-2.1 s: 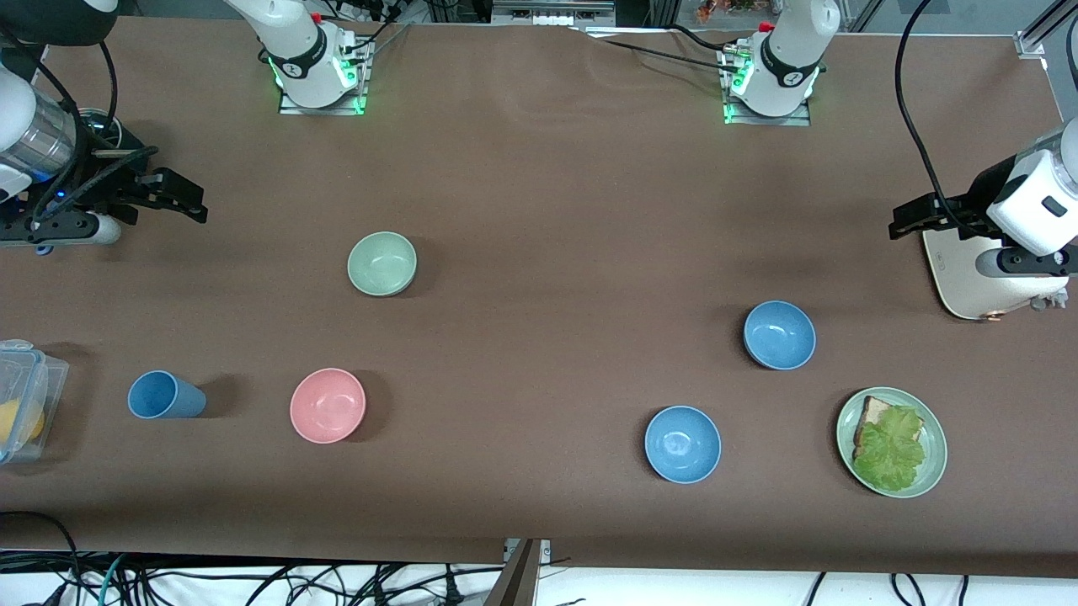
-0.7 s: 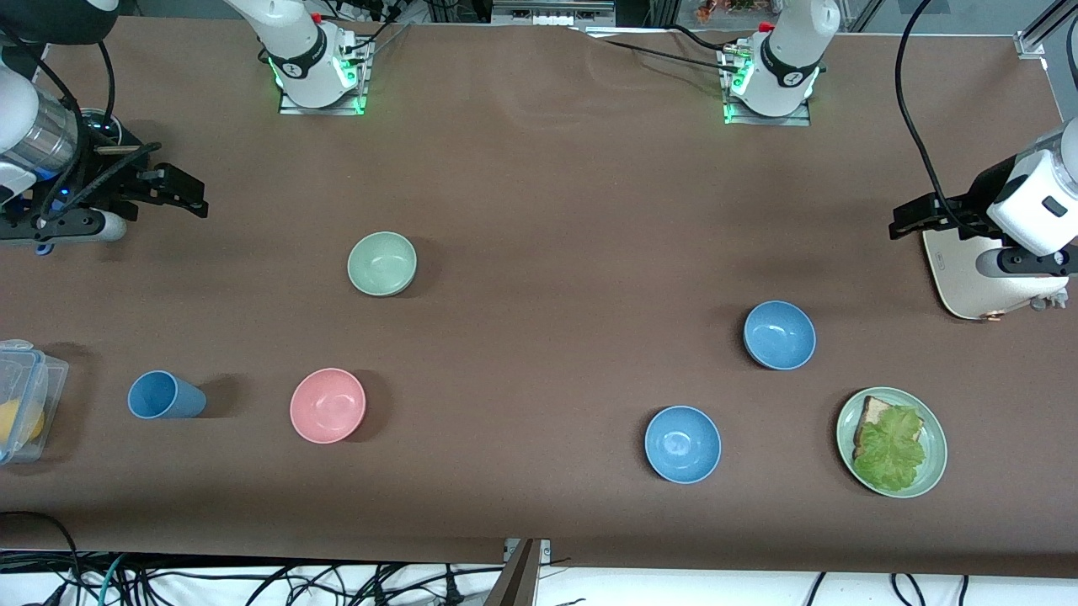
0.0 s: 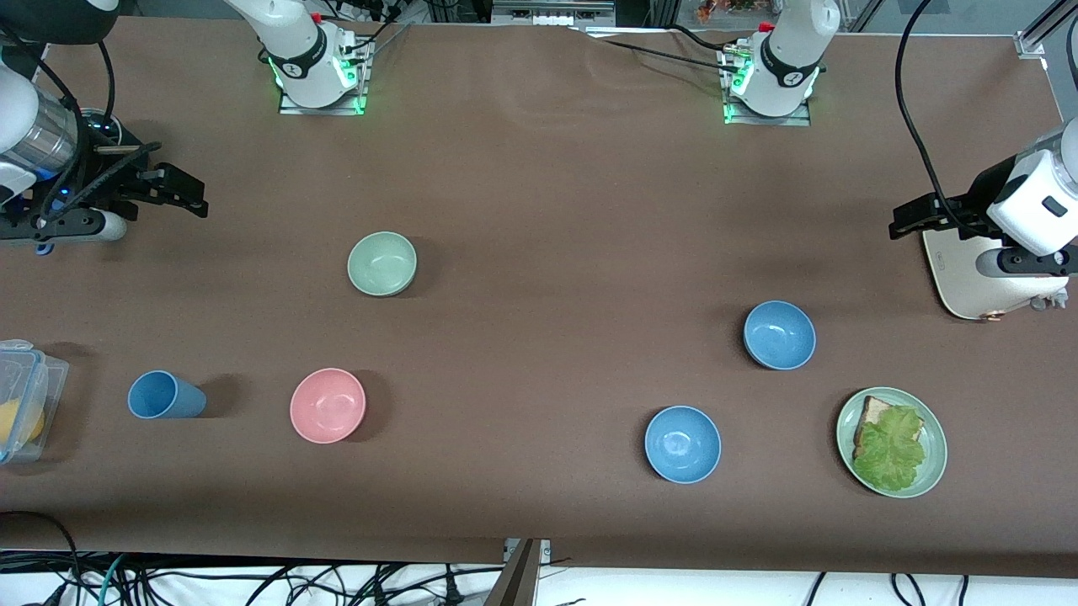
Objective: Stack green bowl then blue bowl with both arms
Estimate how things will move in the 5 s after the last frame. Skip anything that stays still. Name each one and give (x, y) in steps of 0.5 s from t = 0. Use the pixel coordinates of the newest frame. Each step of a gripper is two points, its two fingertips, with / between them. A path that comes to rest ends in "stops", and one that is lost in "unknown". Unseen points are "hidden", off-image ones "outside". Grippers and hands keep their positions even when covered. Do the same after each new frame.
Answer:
green bowl: (382, 264) (382, 264) (382, 264) (382, 264) (382, 264) (382, 264) (382, 264) (382, 264) (382, 264) (405, 263) (475, 273)
robot's right gripper: (139, 214)/(203, 211) (139, 214)/(203, 211) (139, 214)/(203, 211) (140, 213)/(203, 210) (164, 222)/(224, 219) (231, 252)/(282, 248) (307, 260)/(352, 257) (330, 262)/(371, 258) (348, 264)/(365, 263) (364, 268)/(366, 267) (435, 277)/(437, 277)

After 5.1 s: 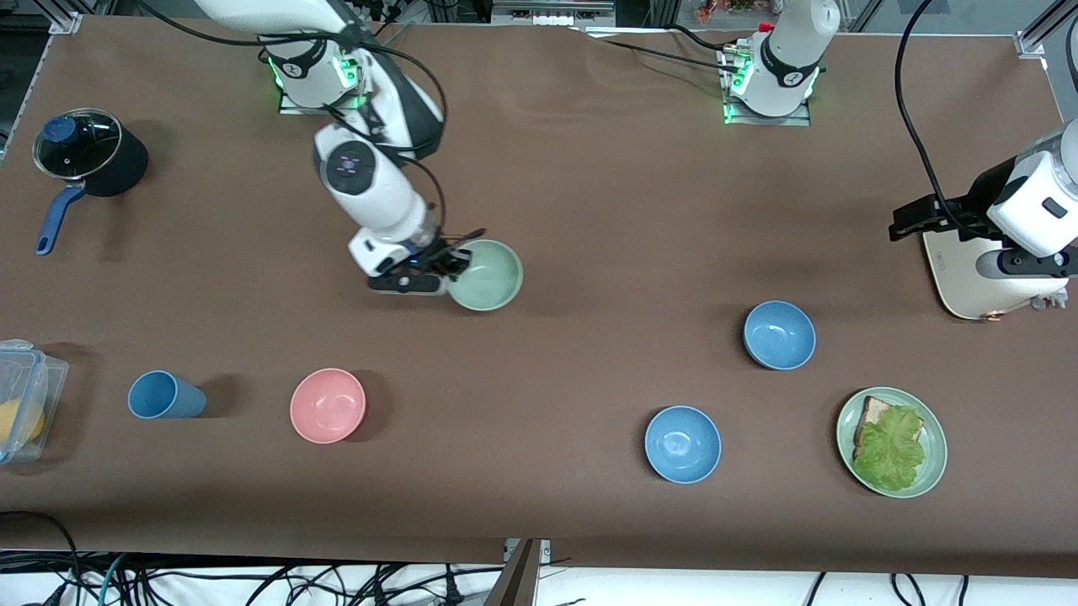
green bowl: (485, 274) (499, 280) (514, 285) (527, 290) stops
robot's left gripper: (892, 234)/(955, 233) (892, 233)/(954, 233) (888, 233)/(951, 233) (888, 236)/(950, 236) (857, 245)/(914, 252) (834, 282)/(884, 289) (800, 319)/(843, 325) (791, 329)/(830, 337) (778, 323)/(808, 330) (791, 327)/(798, 329) (801, 337)/(803, 337)
robot's right gripper: (453, 277)/(455, 277) (496, 284)/(498, 284) (489, 288)/(505, 290) (407, 308)/(453, 314) (267, 277)/(321, 286) (168, 226)/(225, 232) (132, 215)/(191, 219) (133, 215)/(192, 219) (121, 216)/(183, 220) stops

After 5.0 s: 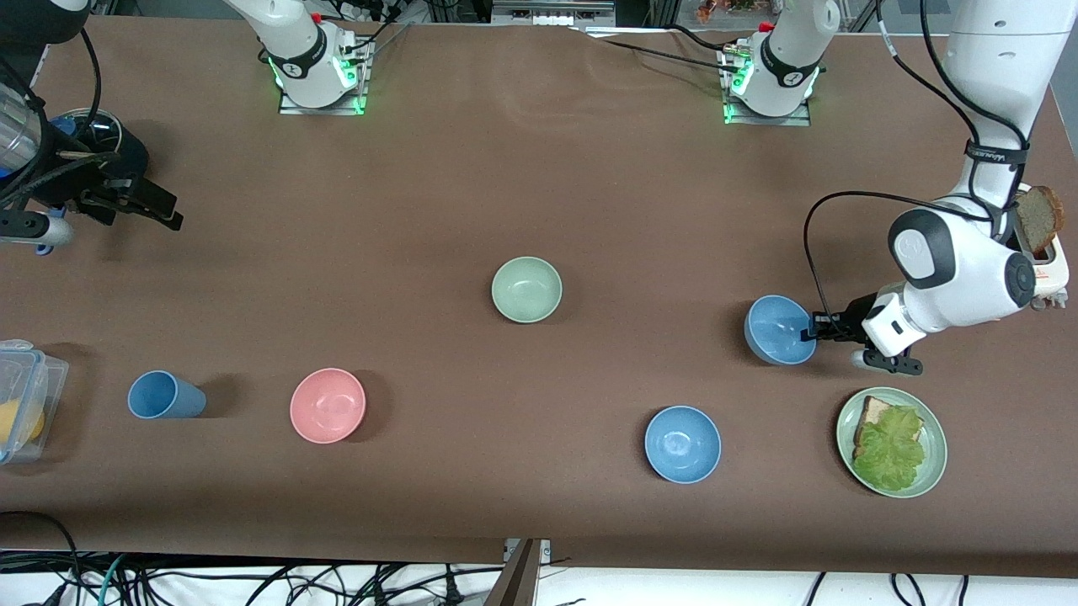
blue bowl: (780, 330) (685, 320) (583, 297) (548, 289) (538, 289) (529, 288) stops
robot's left gripper: (801, 337)/(803, 337) (717, 335)/(719, 336) (603, 295)/(605, 295) (561, 278)/(563, 277) (557, 274)/(559, 274) (549, 278)/(563, 277) (542, 293)/(581, 289) (666, 291)/(722, 286) (820, 270)/(878, 266) (878, 255)/(937, 253) (879, 247)/(939, 245)

